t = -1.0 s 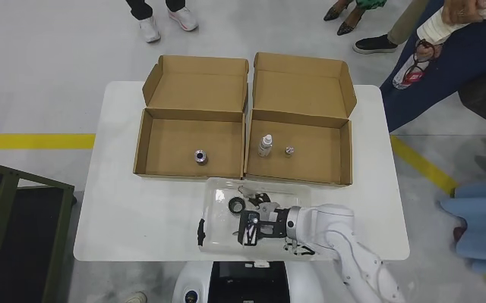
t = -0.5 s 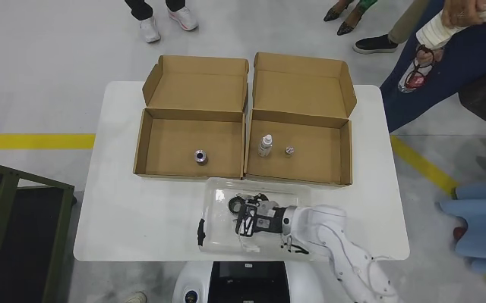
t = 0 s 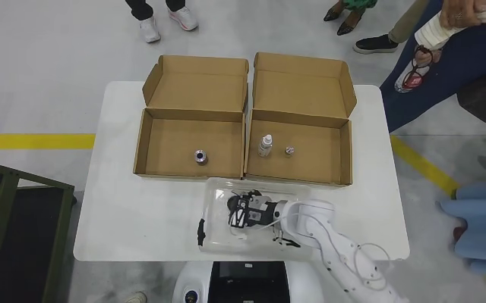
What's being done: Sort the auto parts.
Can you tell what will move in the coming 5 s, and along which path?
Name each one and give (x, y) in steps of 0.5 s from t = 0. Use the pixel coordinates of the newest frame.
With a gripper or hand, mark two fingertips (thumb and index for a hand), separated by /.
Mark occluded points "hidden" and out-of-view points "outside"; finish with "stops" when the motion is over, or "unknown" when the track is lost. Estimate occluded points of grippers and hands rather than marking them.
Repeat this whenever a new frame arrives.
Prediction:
dark metal cylinder: (236, 205) (231, 203) (232, 195) (234, 188) (247, 165) (260, 142) (241, 148) (219, 146) (214, 142) (214, 146) (216, 152)
water bottle with red label: (412, 75) (412, 77) (424, 78) (436, 80) (431, 80) (426, 80) (423, 79) (421, 78) (426, 82) stops
dark-framed eyeglasses: (418, 67) (420, 67) (423, 68) (425, 68) (426, 71) (427, 73) (424, 73) (422, 72) (432, 77) stops
human hand on the left: (418, 52)/(419, 65) (418, 53)/(421, 66) (419, 55)/(424, 67) (420, 58)/(427, 69) (421, 58)/(427, 70) (421, 59)/(427, 72) (421, 58)/(425, 71) (421, 58)/(425, 70) (431, 63)/(434, 74) stops
human hand on the right: (441, 19)/(448, 29) (440, 18)/(447, 28) (441, 19)/(448, 29) (442, 20)/(448, 30) (443, 20)/(450, 30) (444, 21)/(451, 31) (444, 20)/(451, 30) (444, 20)/(451, 30) (455, 24)/(461, 35) stops
robot's right gripper: (230, 215)/(236, 190) (227, 212)/(232, 190) (221, 211)/(229, 187) (225, 198)/(235, 174) (241, 167)/(252, 147) (254, 148)/(264, 129) (231, 154)/(244, 135) (208, 153)/(222, 135) (204, 148)/(217, 130) (206, 154)/(217, 137) (208, 159)/(219, 143)

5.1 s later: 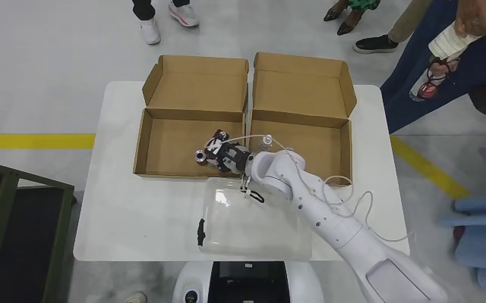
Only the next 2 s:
water bottle with red label: (428, 83) (417, 72) (409, 65) (410, 67) (411, 70)
dark-framed eyeglasses: (433, 78) (418, 63) (406, 53) (410, 58) (415, 63)
human hand on the left: (431, 63)/(434, 75) (420, 50)/(423, 62) (411, 40)/(413, 52) (414, 44)/(415, 56) (416, 48)/(417, 60)
human hand on the right: (456, 26)/(462, 36) (447, 14)/(453, 24) (440, 6)/(445, 14) (441, 9)/(446, 18) (442, 12)/(446, 22)
robot's right gripper: (208, 160)/(219, 143) (199, 172)/(222, 134) (194, 166)/(224, 120) (238, 165)/(279, 123) (306, 168)/(359, 147)

